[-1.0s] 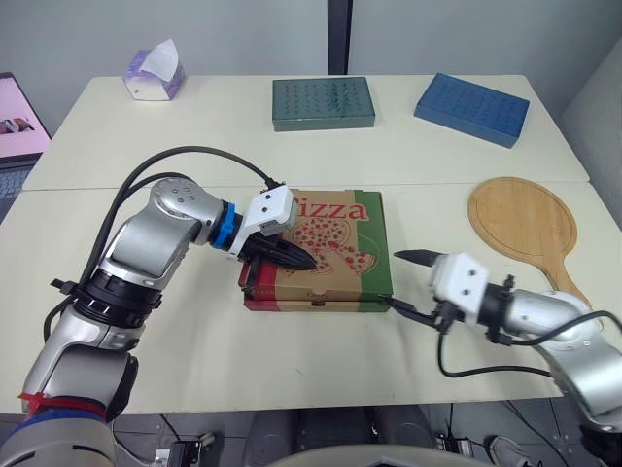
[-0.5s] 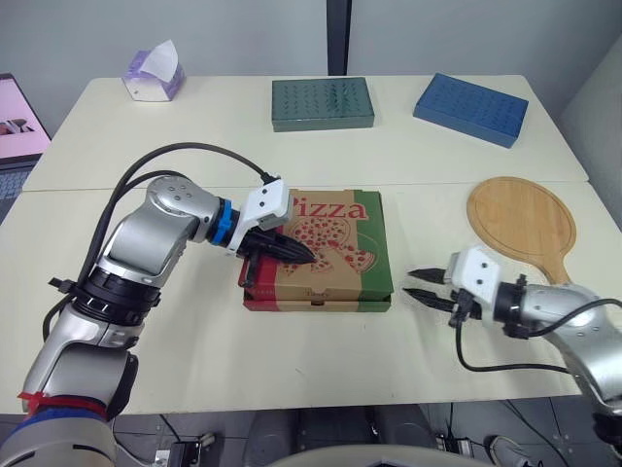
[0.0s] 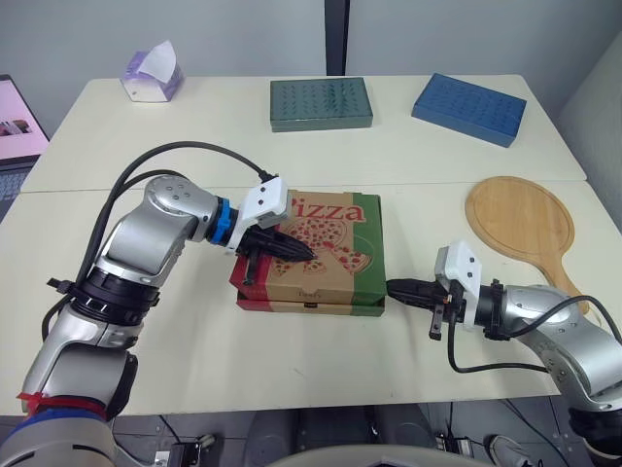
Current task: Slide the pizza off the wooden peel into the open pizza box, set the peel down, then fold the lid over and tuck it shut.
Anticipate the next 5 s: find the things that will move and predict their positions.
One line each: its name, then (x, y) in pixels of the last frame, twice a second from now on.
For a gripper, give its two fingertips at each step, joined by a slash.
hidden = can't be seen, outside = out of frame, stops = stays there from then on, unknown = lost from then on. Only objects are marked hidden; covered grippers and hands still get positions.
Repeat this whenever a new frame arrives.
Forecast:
left gripper: (317, 255)/(315, 259) (314, 254)/(312, 258) (315, 255)/(313, 259) (315, 255)/(313, 259) (316, 255)/(314, 259) (316, 254)/(314, 258) (315, 257)/(313, 261) (314, 260)/(312, 264) (313, 263)/(311, 267) (313, 260)/(311, 264) (270, 264)/(268, 268)
right gripper: (385, 283)/(386, 290) (385, 285)/(385, 295) (396, 266)/(391, 294) (382, 261)/(375, 298) (369, 256)/(360, 301) (363, 242)/(350, 288) (365, 245)/(353, 290) (364, 245)/(349, 288) (377, 256)/(363, 302) (360, 271)/(360, 276) (357, 275)/(358, 279)

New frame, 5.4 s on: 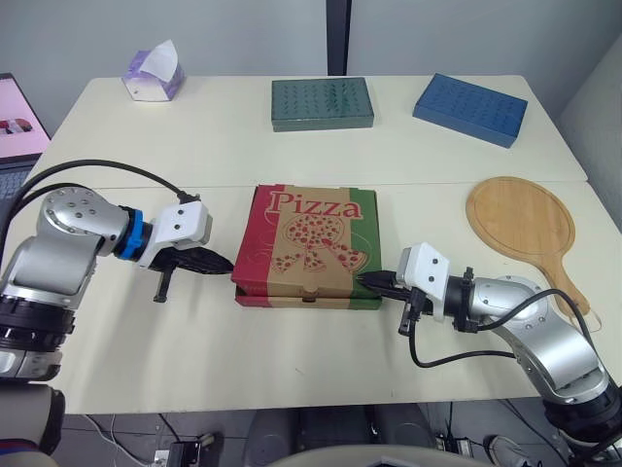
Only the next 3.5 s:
left gripper: (235, 268)/(233, 271) (246, 265)/(244, 271) (256, 235)/(255, 239) (274, 265)/(273, 269) (258, 265)/(257, 270) (234, 269)/(233, 273) (176, 285)/(175, 289) (119, 301)/(118, 304)
right gripper: (356, 277)/(357, 281) (356, 279)/(357, 283) (355, 280)/(356, 284) (359, 277)/(360, 280) (376, 252)/(376, 256) (400, 233)/(400, 237) (453, 237)/(454, 241) (506, 240)/(507, 244)

